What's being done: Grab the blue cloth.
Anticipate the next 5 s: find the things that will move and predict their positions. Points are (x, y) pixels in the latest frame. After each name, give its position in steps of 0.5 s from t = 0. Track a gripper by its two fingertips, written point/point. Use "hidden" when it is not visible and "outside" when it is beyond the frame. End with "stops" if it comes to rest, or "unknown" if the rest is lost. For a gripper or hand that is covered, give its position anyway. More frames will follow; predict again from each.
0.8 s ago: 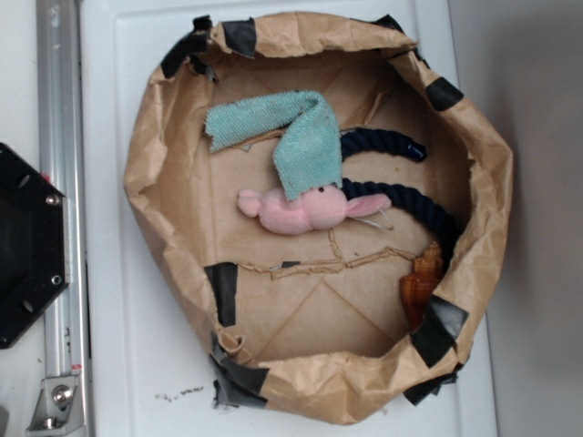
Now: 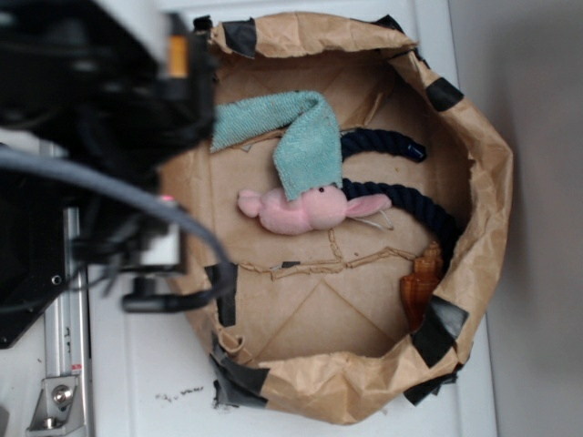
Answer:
light blue cloth: (286, 137) (286, 137) (286, 139) (286, 139) (282, 129) (282, 97) (310, 118) (315, 132) (312, 132) (312, 132) (300, 131)
robot's right gripper: (166, 107)/(164, 244) (322, 109)/(301, 207) (329, 116)/(290, 190) (328, 120)/(304, 167) (316, 124)/(305, 146) (299, 61)/(290, 87) (289, 54)/(277, 88) (330, 87)/(287, 152) (340, 93)/(290, 158) (350, 108)/(313, 157) (334, 109)/(315, 136)

